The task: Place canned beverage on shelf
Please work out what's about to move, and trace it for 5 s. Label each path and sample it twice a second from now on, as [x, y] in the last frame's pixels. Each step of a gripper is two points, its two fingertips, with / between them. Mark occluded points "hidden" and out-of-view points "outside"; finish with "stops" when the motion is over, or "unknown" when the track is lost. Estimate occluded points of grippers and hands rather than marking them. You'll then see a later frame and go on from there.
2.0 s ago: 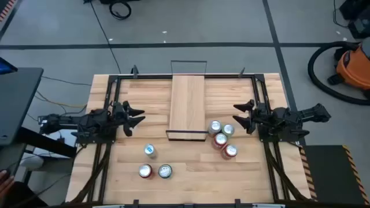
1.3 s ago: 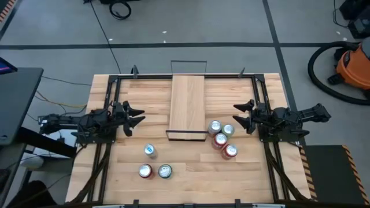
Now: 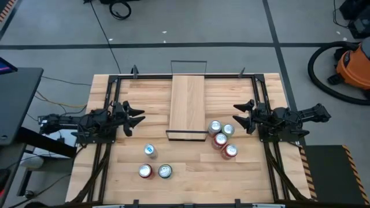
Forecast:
robot's left gripper: [145, 112]/[145, 118] [145, 112]/[145, 118] [145, 112]/[145, 118] [145, 112]/[145, 118] [140, 104]/[140, 110] [139, 106]/[139, 112] [146, 108]/[146, 114] [154, 121]/[155, 128] [155, 132]/[157, 142] [155, 141]/[157, 153] [151, 141]/[152, 156]
robot's right gripper: [232, 116]/[233, 105] [232, 116]/[233, 105] [232, 116]/[233, 105] [232, 116]/[233, 105] [232, 116]/[233, 105] [236, 108]/[237, 99] [236, 110]/[237, 100] [223, 118]/[226, 106] [214, 125]/[218, 111] stops

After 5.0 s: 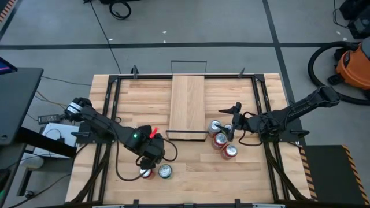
robot's left gripper: [151, 141]/[152, 156] [149, 142]/[150, 155] [145, 140]/[145, 150] [152, 116]/[148, 126] [171, 102]/[164, 109] [178, 113]/[170, 118] [177, 118]/[169, 125] [177, 119]/[169, 126] [180, 116]/[170, 124] [176, 107]/[167, 116] [171, 107]/[170, 120]
robot's right gripper: [215, 124]/[218, 111] [214, 124]/[218, 110] [214, 123]/[218, 109] [215, 124]/[218, 110] [217, 120]/[221, 107] [218, 117]/[222, 104] [217, 118]/[221, 106] stops

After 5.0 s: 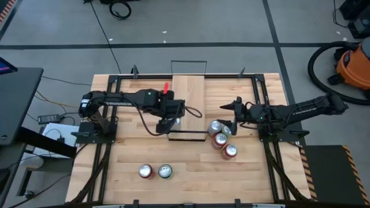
robot's left gripper: [171, 107]/[170, 120] [174, 110]/[179, 122] [176, 115]/[181, 126] [177, 117]/[181, 129] [177, 115]/[181, 127] [173, 115]/[179, 127] [174, 117]/[179, 128] [178, 118]/[178, 129] [179, 119]/[177, 130] [181, 116]/[178, 129] [183, 112]/[181, 125]

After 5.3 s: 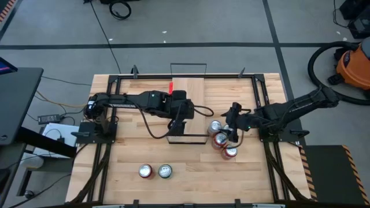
robot's left gripper: [187, 107]/[186, 122] [186, 109]/[186, 124] [186, 122]/[184, 137] [177, 157]/[174, 172] [173, 161]/[171, 176] [170, 163]/[169, 177] [168, 163]/[165, 178] [169, 163]/[165, 177] [169, 163]/[164, 176] [171, 162]/[166, 174] [181, 158]/[176, 170]
robot's right gripper: [219, 130]/[222, 116] [226, 134]/[229, 120] [227, 126]/[232, 112] [226, 119]/[233, 106] [224, 120]/[230, 107] stops

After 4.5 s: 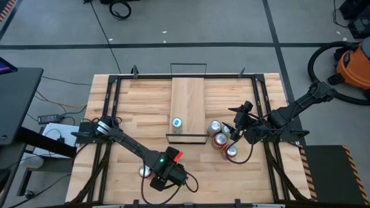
dark green can: hidden hidden hidden [198, 145] [200, 129] [198, 120] [197, 121] [196, 122] stops
robot's left gripper: [171, 162]/[166, 174] [181, 158]/[176, 170] [192, 148]/[187, 161] [199, 134]/[193, 148] [202, 120]/[197, 134] [195, 108]/[191, 121] [199, 111]/[194, 123] [197, 116]/[192, 127] [199, 115]/[195, 127] stops

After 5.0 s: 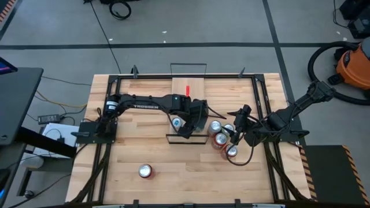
robot's left gripper: [200, 118]/[195, 129] [200, 116]/[194, 129] [200, 114]/[194, 127] [196, 111]/[191, 126] [177, 123]/[177, 140] [160, 156]/[164, 173] [151, 161]/[157, 176] [143, 164]/[153, 177] [139, 161]/[151, 174] [139, 158]/[152, 171] [134, 152]/[146, 164]
robot's right gripper: [222, 127]/[227, 113] [222, 127]/[227, 113] [222, 127]/[227, 113] [222, 127]/[227, 113] [220, 125]/[226, 111] [216, 119]/[221, 105] [211, 116]/[215, 101] [209, 114]/[212, 99] stops

